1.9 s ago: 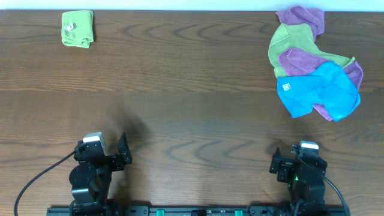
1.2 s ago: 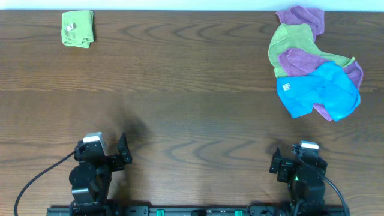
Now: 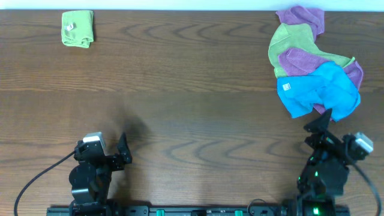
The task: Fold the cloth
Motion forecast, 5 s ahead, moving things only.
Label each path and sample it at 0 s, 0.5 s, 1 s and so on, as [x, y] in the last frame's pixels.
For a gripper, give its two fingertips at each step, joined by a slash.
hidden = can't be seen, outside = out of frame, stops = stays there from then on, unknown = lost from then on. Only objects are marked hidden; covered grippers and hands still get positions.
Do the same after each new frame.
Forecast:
blue cloth: [320, 90] [320, 90] [320, 90] [320, 90] [320, 90] [320, 90] [316, 85] [248, 26] [197, 67] [176, 83] [176, 83]
robot's right gripper: [329, 108]/[357, 130] [328, 64]/[349, 83] [309, 72]/[327, 89] [314, 77]/[329, 96] [320, 82]/[327, 90] [320, 87]/[320, 87] [325, 55]/[325, 55] outside [225, 44]/[237, 50] [200, 82]/[208, 79] [204, 93]/[204, 93]

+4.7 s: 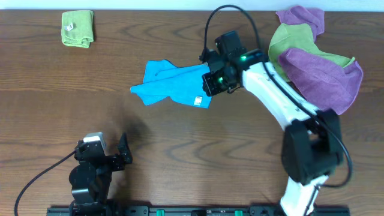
blue cloth: [176, 83] [176, 83] [176, 84] [178, 88] [181, 95] [181, 95] [181, 95] [181, 95] [181, 95] [187, 99] [193, 104]
robot's right gripper: [204, 89]/[204, 89] [203, 94]/[203, 94] [204, 99]/[204, 99] [206, 116]/[206, 116] [226, 133]/[226, 133] [215, 117]/[215, 117] [222, 114]/[222, 114] [221, 122]/[221, 122] [214, 119]/[214, 119] [223, 125]/[223, 125] [235, 128]/[235, 128]

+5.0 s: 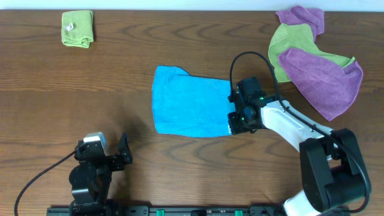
robot's left gripper: [96, 138]/[124, 135] [96, 138]/[124, 135] [96, 138]/[124, 135] [112, 140]/[132, 133] [122, 140]/[134, 130] [129, 129]/[145, 122] [153, 75]/[170, 75] [162, 65]/[162, 65] [163, 67]/[164, 67] [164, 71]/[165, 71] [163, 73]/[163, 73]
robot's right gripper: [235, 128]/[235, 128] [233, 106]/[241, 103] [231, 120]/[242, 117] [228, 137]/[242, 133] [226, 127]/[242, 122] [235, 108]/[250, 107] [237, 97]/[247, 95] [245, 92]/[245, 92] [245, 92]/[245, 92] [243, 100]/[243, 100] [234, 120]/[234, 120]

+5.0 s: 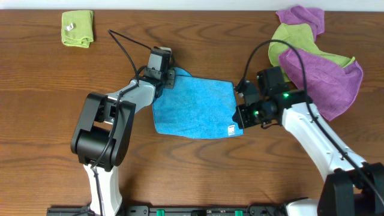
blue cloth: [194, 105] [190, 105] [188, 104] [188, 106] [186, 109] [181, 114] stops
robot's left gripper: [163, 73]/[164, 73] [151, 76]/[151, 76] [150, 77]/[151, 77] [149, 78]/[150, 78] [147, 79]/[148, 79] [144, 79]/[145, 79] [143, 79]/[143, 79] [143, 79]/[143, 79] [145, 71]/[146, 71] [177, 119]/[178, 119] [180, 133]/[181, 133]
robot's right gripper: [233, 119]/[233, 119] [234, 122]/[234, 122] [231, 123]/[231, 123] [234, 130]/[234, 130] [231, 138]/[231, 138] [221, 150]/[221, 150] [221, 150]/[221, 150] [222, 133]/[222, 133] [234, 99]/[237, 99] [219, 98]/[229, 98] [215, 99]/[223, 99]

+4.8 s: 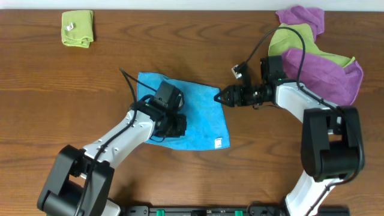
robot's left gripper: [181, 131]/[182, 131] [179, 134]/[180, 134] [185, 137]/[185, 137] [184, 139]/[185, 139] [183, 146]/[183, 145] [181, 151]/[181, 151] [195, 122]/[196, 122] [168, 92]/[168, 92] [146, 82]/[146, 82] stops
robot's right gripper: [215, 98]/[223, 99] [214, 98]/[223, 98] [211, 96]/[218, 99] [203, 93]/[210, 97] [201, 74]/[207, 77] [208, 52]/[212, 54] [215, 57]/[220, 60] [237, 40]/[237, 40] [209, 60]/[209, 60] [211, 78]/[211, 78] [208, 75]/[208, 75]

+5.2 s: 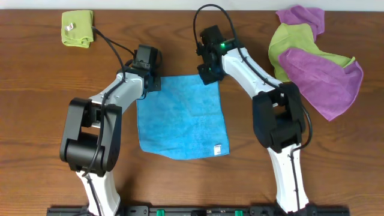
robot's left gripper: [147, 83]/[147, 83] [143, 81]/[143, 81] [146, 74]/[146, 74] [147, 75]/[147, 75] [133, 84]/[133, 84] [117, 127]/[118, 127] [128, 153]/[129, 153] [146, 154]/[146, 154] [154, 161]/[160, 161] [126, 158]/[141, 153] [121, 139]/[136, 134]
robot's right gripper: [209, 77]/[209, 77] [210, 80]/[210, 80] [214, 84]/[214, 84] [214, 81]/[214, 81] [229, 74]/[229, 74] [256, 105]/[256, 105] [234, 154]/[234, 154] [234, 154]/[234, 154] [235, 156]/[235, 156] [227, 156]/[236, 155] [223, 151]/[230, 150]

